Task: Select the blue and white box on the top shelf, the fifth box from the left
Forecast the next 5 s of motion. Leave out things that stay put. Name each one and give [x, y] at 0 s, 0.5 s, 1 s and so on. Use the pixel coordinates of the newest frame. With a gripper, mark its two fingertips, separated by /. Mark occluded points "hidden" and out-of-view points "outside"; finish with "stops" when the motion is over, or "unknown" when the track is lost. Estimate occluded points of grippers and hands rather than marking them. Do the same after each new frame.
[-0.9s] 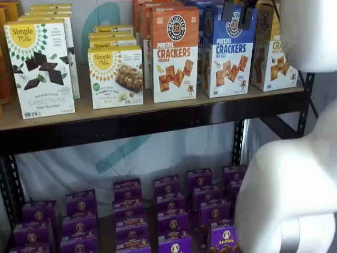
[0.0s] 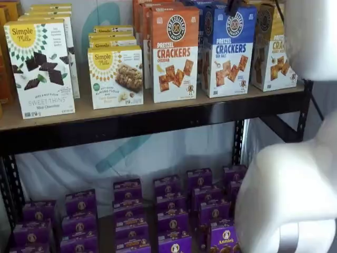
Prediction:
blue and white pretzel crackers box: [229, 51] [229, 51] [229, 51] [229, 51] [230, 51] [231, 51] [231, 51] [232, 51] [234, 51] [238, 51] [247, 61]
robot gripper: [231, 15]/[224, 6] [227, 10]/[224, 1] [227, 16]/[222, 3] [232, 22]/[222, 8] [236, 26]/[221, 13] [235, 29]/[222, 17] [234, 32]/[225, 24] [233, 35]/[226, 27] [236, 34]/[229, 26] [241, 33]/[233, 25] [251, 41]/[242, 33]

